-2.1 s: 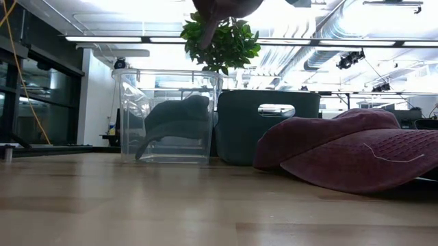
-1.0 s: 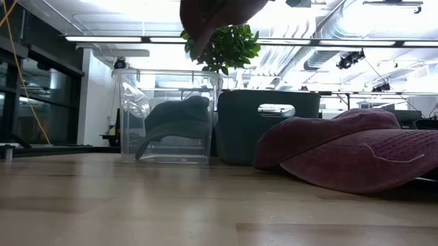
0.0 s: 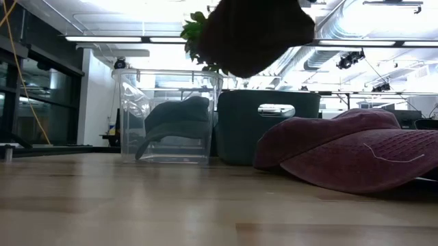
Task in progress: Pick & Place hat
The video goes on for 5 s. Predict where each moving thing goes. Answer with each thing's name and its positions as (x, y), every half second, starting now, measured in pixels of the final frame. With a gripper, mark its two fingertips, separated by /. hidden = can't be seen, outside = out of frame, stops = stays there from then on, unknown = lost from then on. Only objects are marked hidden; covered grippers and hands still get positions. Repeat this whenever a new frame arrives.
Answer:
maroon baseball cap: (256, 34) (281, 58) (277, 81) (269, 99) (265, 111) (264, 117) (264, 123) (264, 129) stops
robot's right gripper: (257, 7)/(257, 7) (276, 49)/(276, 49) (264, 71)/(264, 71) (261, 98)/(261, 98) (255, 101)/(255, 101) (249, 110)/(249, 110) (246, 111)/(250, 111) (258, 96)/(258, 103) (266, 45)/(265, 58) outside/(293, 16) outside/(353, 8)

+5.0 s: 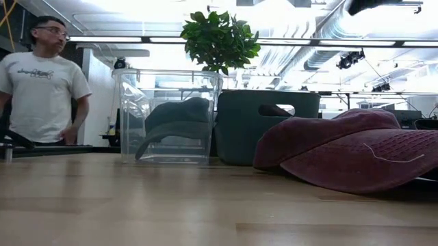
maroon baseball cap: (352, 150) (352, 150) (352, 150) (347, 150) (335, 151) (333, 140) (315, 87) (246, 38) (216, 0) (206, 0) (200, 0)
robot's right gripper: outside/(353, 8) outside/(416, 73) outside/(430, 107) outside/(418, 131) (419, 167)/(376, 137) (392, 125)/(387, 122) outside outside outside outside outside

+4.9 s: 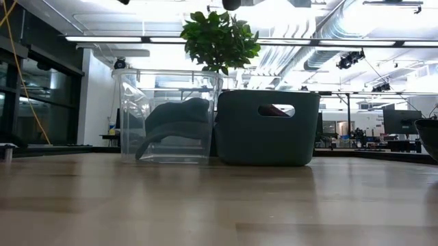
maroon baseball cap: (198, 0) (205, 0) (209, 0) (213, 0) (217, 0) (225, 0) (235, 0) (237, 0) (235, 0) (239, 0) (238, 2)

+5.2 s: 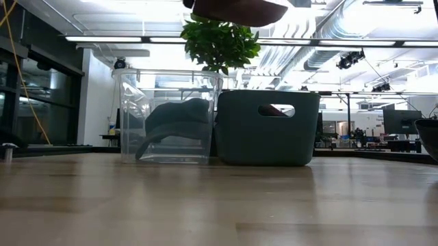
maroon baseball cap: (238, 3) (236, 29) (237, 34) (237, 34) (238, 36) (236, 36) (234, 37) (226, 31) (239, 18) (270, 11) (269, 15)
robot's left gripper: outside (242, 6)/(242, 6) (243, 9)/(243, 9) (243, 10)/(243, 10) (243, 13)/(243, 13) (242, 14)/(242, 14) (245, 11)/(247, 8) (240, 8)/outside outside outside outside
robot's right gripper: outside outside outside outside/(245, 6) (228, 2)/(245, 15) (238, 8)/(238, 9) (238, 8)/(238, 8) (236, 5)/(236, 5) outside outside outside

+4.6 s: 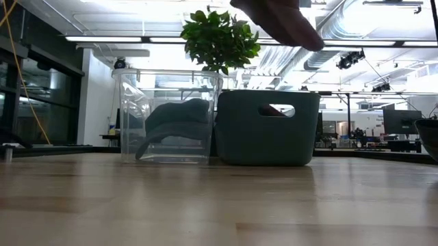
maroon baseball cap: (276, 10) (267, 16) (266, 30) (259, 45) (263, 70) (264, 84) (261, 90) (260, 98) (260, 105) (259, 111) (258, 112)
robot's right gripper: outside outside (265, 5)/(265, 5) (254, 29)/(254, 29) (263, 50)/(263, 50) (252, 67)/(252, 67) (244, 66)/(244, 66) (251, 78)/(251, 78) (251, 83)/(251, 83) (257, 95)/(257, 95) (273, 117)/(273, 117)

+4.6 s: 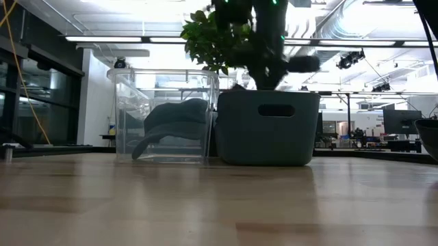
robot's right gripper: (266, 105)/(266, 105) (269, 113)/(268, 113) (263, 92)/(254, 90) (285, 92)/(274, 91) (273, 54)/(269, 54) (292, 15)/(290, 19) outside outside outside (436, 76)/outside (424, 103)/outside

